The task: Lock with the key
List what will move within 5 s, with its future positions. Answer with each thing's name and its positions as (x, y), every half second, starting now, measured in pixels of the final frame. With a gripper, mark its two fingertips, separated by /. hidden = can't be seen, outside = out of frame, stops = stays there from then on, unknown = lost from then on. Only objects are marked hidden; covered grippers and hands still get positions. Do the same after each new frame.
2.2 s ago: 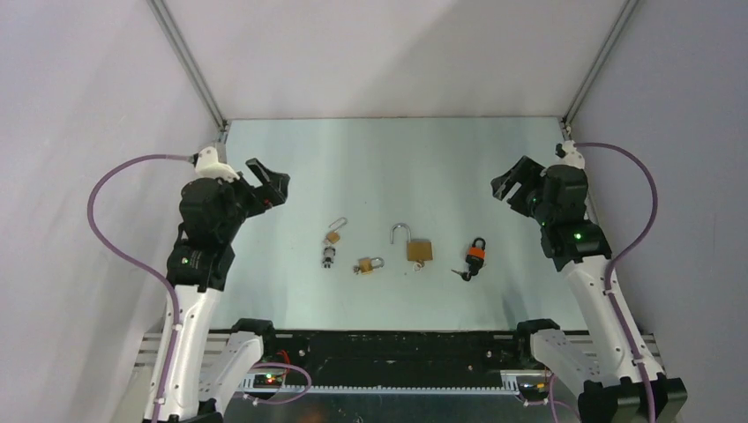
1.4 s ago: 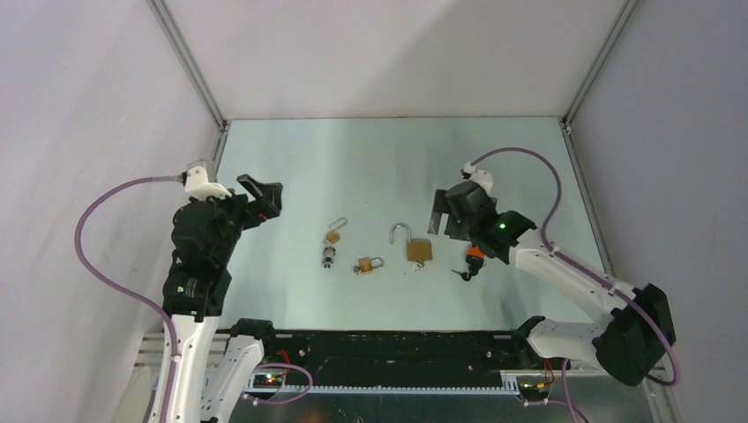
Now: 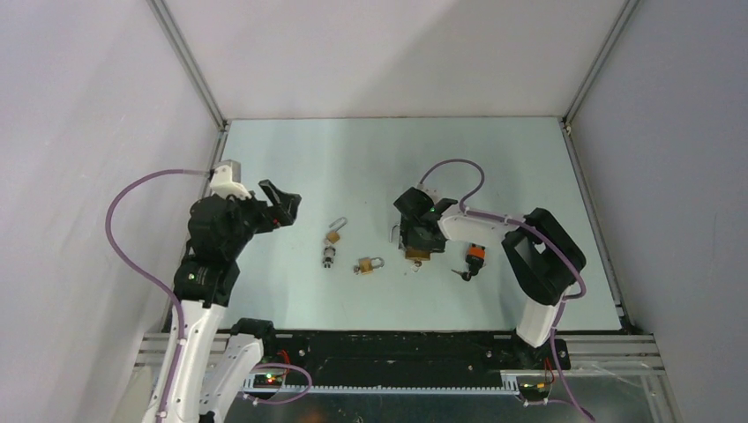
large brass padlock: (415, 245) (397, 215) (384, 195) (383, 190) (385, 188) (385, 190) (382, 193) (374, 196) (364, 206) (376, 230) (370, 227)
silver key with ring: (416, 265) (398, 237) (383, 219) hidden hidden hidden hidden hidden hidden hidden hidden
robot's left gripper: (269, 202)/(299, 196) (322, 205)/(351, 208) (348, 197)/(375, 207) (360, 196)/(385, 205) (371, 197)/(392, 204) (378, 194)/(394, 199) (391, 200)/(394, 201) (375, 201)/(380, 202) (363, 211)/(367, 213) (378, 235)/(381, 239) (368, 228)/(371, 232)
robot's right gripper: (407, 248)/(429, 249) (392, 205)/(409, 216) (376, 192)/(387, 208) (384, 185)/(391, 204) (383, 186)/(390, 206) (384, 188)/(391, 209) (385, 189)/(391, 210) (408, 172)/(420, 196) (422, 198)/(444, 188) (419, 218)/(436, 188) (424, 227)/(437, 197)

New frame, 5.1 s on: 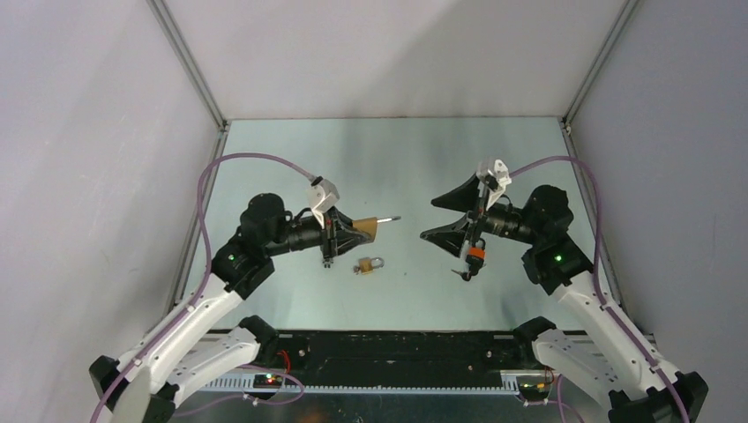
large brass padlock: (368, 227) (371, 240) (372, 245) (370, 245) (366, 241) (364, 233) (364, 217) (365, 217) (366, 213) (374, 211) (373, 204)
robot's left gripper: (369, 231)/(371, 236) (373, 242)/(373, 248) (373, 246)/(372, 252) (372, 245)/(372, 251) (371, 244)/(371, 250) (377, 234)/(378, 240) (378, 218)/(379, 225) (383, 218)/(382, 225) (383, 215)/(382, 223) (386, 203)/(387, 208) (375, 205)/(378, 207)
robot's right gripper: (421, 232)/(431, 202) (398, 255)/(400, 224) (404, 258)/(406, 225) (400, 243)/(400, 243) (394, 244)/(394, 244) (386, 230)/(386, 230) (382, 214)/(382, 214) (382, 217)/(382, 217) (377, 212)/(377, 212) (392, 192)/(392, 191) (412, 220)/(425, 204)

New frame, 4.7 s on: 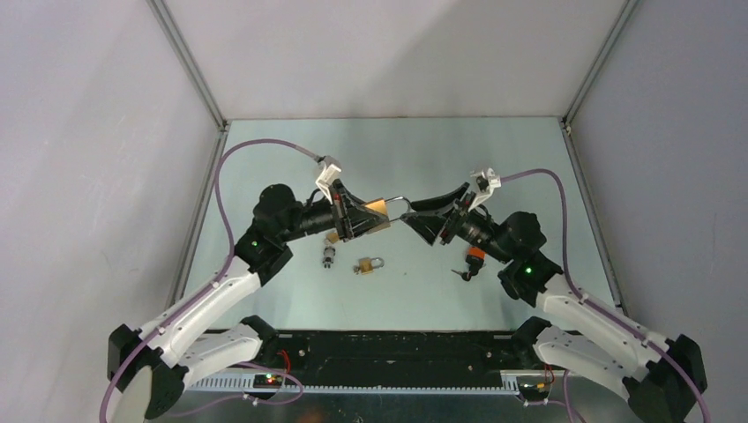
large brass padlock: (381, 213) (366, 196) (366, 195) (367, 197) (372, 209) (376, 221) (378, 231) (377, 228) (366, 212) (355, 195) (355, 200)
silver key with ring: hidden hidden hidden hidden hidden (365, 244) (371, 256) (371, 253) (364, 238) (358, 223) (358, 227)
robot's left gripper: (385, 212)/(387, 215) (370, 196)/(372, 197) (371, 194)/(373, 193) (373, 194)/(374, 192) (372, 199)/(379, 195) (372, 203)/(382, 218) (378, 224)/(384, 234) (382, 236)/(383, 238) (371, 217)/(373, 219) (363, 198)/(364, 201) (363, 202)/(364, 205)
robot's right gripper: (402, 213)/(410, 203) (412, 204)/(424, 200) (391, 188)/(397, 190) (384, 179)/(387, 181) (384, 180)/(384, 180) (385, 196)/(385, 196) (383, 205)/(383, 205) (382, 204)/(382, 204) (383, 211)/(388, 191) (353, 244)/(359, 221) (350, 231)/(353, 216)

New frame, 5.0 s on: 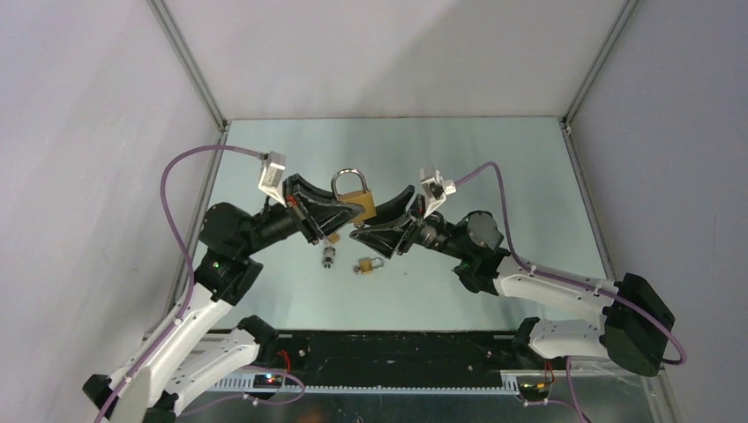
large brass padlock: (355, 200) (353, 204) (347, 210) (342, 212) (316, 192) (362, 188) (395, 184) stops
silver key with ring: (358, 227) (357, 231) (353, 237) (355, 244) (361, 243) (390, 210) (408, 193) (409, 197) (414, 195) stops
robot's left gripper: (363, 202)/(364, 205) (363, 207)/(363, 210) (354, 209)/(354, 212) (351, 212)/(352, 215) (327, 187)/(328, 190) (376, 175)/(379, 174) (399, 188)/(402, 188) (401, 190)/(403, 189) (392, 192)/(408, 183) (361, 176)/(386, 166) (338, 174)/(366, 165)
robot's right gripper: (350, 231)/(353, 216) (351, 229)/(352, 216) (348, 232)/(347, 230) (350, 254)/(350, 250) (357, 245)/(358, 242) (418, 191)/(421, 192) (410, 191)/(414, 192) (413, 192)/(417, 193) (410, 190)/(421, 194) (429, 180)/(450, 187) (472, 233)/(498, 244)

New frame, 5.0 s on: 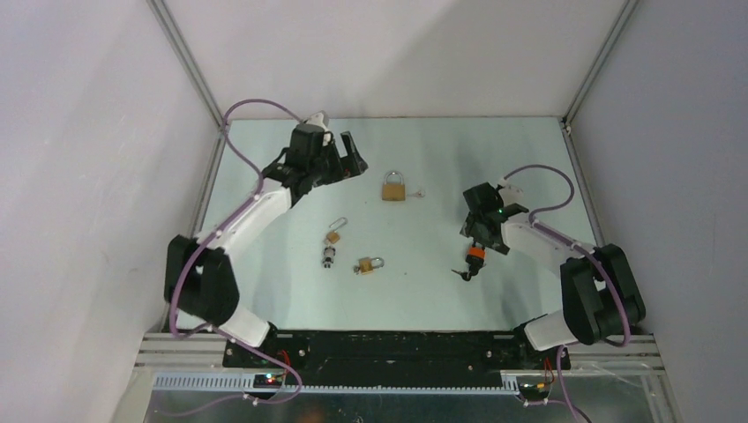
orange and black padlock: (476, 255) (476, 255) (473, 254) (453, 237) (429, 221) (422, 215) (416, 212) (414, 211) (412, 212) (409, 212) (404, 214)
black-headed keys: (463, 275) (463, 275) (463, 275) (441, 263) (418, 247) (411, 239) (407, 233) hidden hidden hidden hidden
robot's left gripper: (337, 174)/(366, 166) (322, 207)/(351, 200) (321, 215)/(348, 208) (355, 211)/(382, 213) (379, 211)/(407, 220) (390, 213)/(416, 223) (394, 217)/(419, 226) (390, 208)/(416, 216) (397, 212)/(419, 218) (400, 212)/(415, 216) (401, 214)/(407, 216)
robot's right gripper: (473, 234)/(498, 245) (467, 246)/(487, 255) (472, 250)/(482, 255) (443, 229)/(452, 236) (423, 215)/(428, 223) (420, 207)/(423, 217) (414, 205)/(417, 215) (414, 203)/(417, 213) (412, 204)/(415, 214) (410, 206)/(413, 216) (424, 195)/(434, 217)

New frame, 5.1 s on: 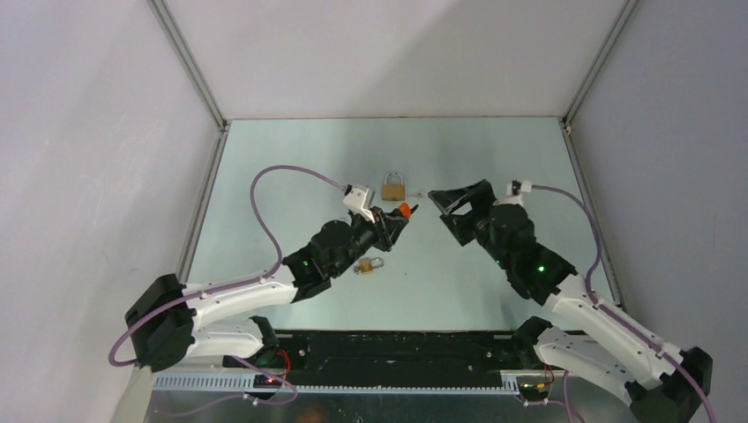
orange and black padlock: (403, 214) (404, 227) (402, 231) (402, 226) (404, 224) (403, 226) (397, 234) (396, 236) stops
black-headed keys: hidden (383, 250) (373, 256) (376, 251) (378, 246) (376, 247) (369, 252) (365, 255) (364, 257) stops
robot's left gripper: (400, 215)/(406, 217) (401, 230)/(404, 235) (397, 232)/(400, 237) (398, 229)/(401, 234) (400, 227)/(402, 231) (396, 227)/(398, 231) (392, 234)/(393, 240) (392, 236)/(393, 242) (390, 233)/(392, 239) (390, 239)/(391, 245) (388, 241)/(389, 248)
robot's right gripper: (432, 193)/(442, 213) (434, 209)/(437, 230) (418, 223)/(418, 239) (415, 222)/(416, 223) (423, 222)/(423, 222) (429, 230)/(431, 225) (428, 228)/(433, 221) (432, 214)/(430, 230) (425, 218)/(420, 241) (418, 219)/(414, 244) (413, 221)/(411, 235)

